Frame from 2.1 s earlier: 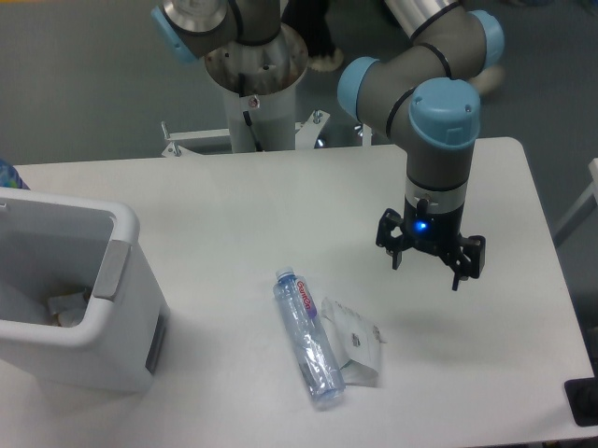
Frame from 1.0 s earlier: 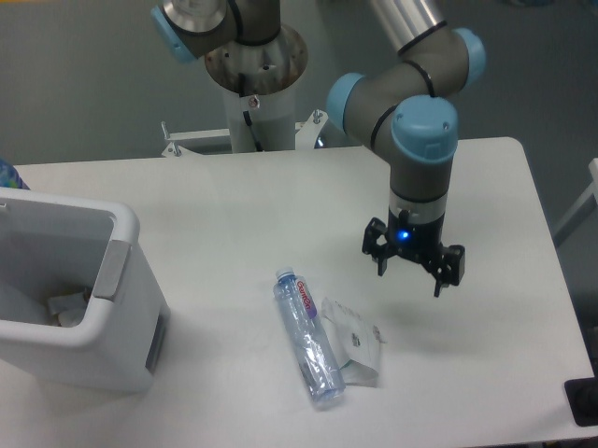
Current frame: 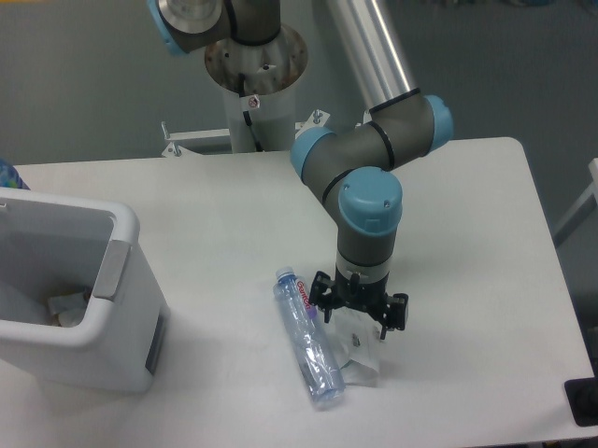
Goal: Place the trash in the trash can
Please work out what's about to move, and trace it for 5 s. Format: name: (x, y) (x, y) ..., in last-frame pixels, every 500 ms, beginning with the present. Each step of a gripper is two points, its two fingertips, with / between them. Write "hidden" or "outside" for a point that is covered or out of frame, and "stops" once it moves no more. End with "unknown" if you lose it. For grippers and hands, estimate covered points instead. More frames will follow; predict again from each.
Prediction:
white plastic wrapper: (353, 342) (355, 344) (357, 347) (360, 351) (364, 356) (360, 351) (356, 347) (245, 328) (130, 287) (54, 259) (57, 278)
gripper: (383, 334)/(331, 319) (378, 336)/(326, 324) (375, 351)/(323, 338) (350, 354)/(350, 354) (373, 349)/(373, 349) (390, 347)/(390, 347) (368, 335)/(368, 335) (260, 312)/(260, 312) (137, 254)/(137, 254) (27, 222)/(27, 222) (42, 248)/outside

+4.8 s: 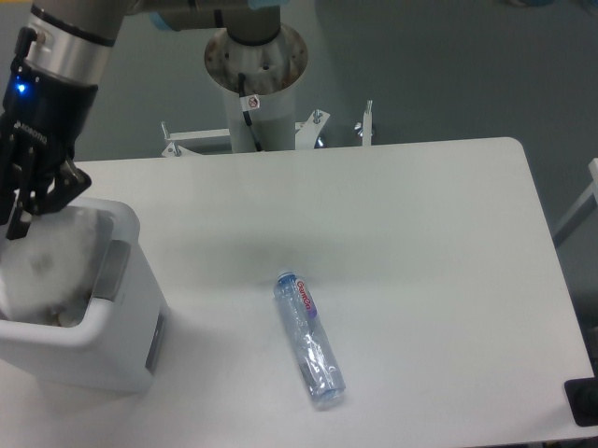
white plastic wrapper: (50, 266) (71, 303) stops
gripper: (35, 241)/outside (112, 260)/(46, 226) (306, 312)/(236, 294) (343, 357)/(280, 344) (342, 368)/(285, 362) (350, 378)/(295, 378) (362, 384)/(309, 387) (359, 382)/(307, 385) (351, 380)/(305, 382) (352, 380)/(306, 382) (340, 381)/(317, 383)

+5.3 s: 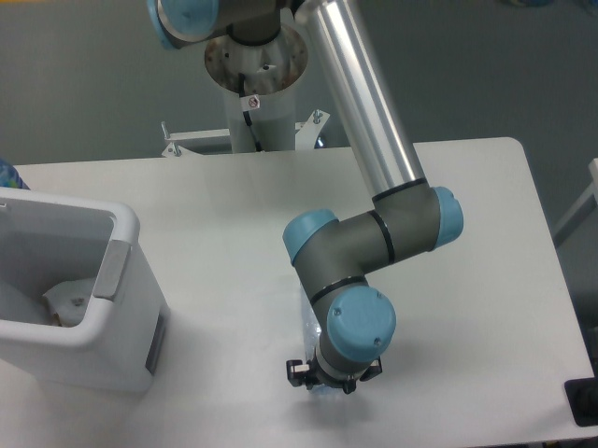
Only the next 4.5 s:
clear plastic bottle: (319, 332) (316, 322) (262, 312) (200, 300) (107, 279) (33, 265) (23, 273) hidden (99, 266) (99, 266)
gripper: (337, 381)/(316, 383) (335, 378)/(312, 379) (304, 372)/(276, 369) (190, 326)/(157, 311) (13, 280)/outside outside outside (78, 325)/(1, 268) (348, 338)/(279, 311) (442, 314)/(382, 298)

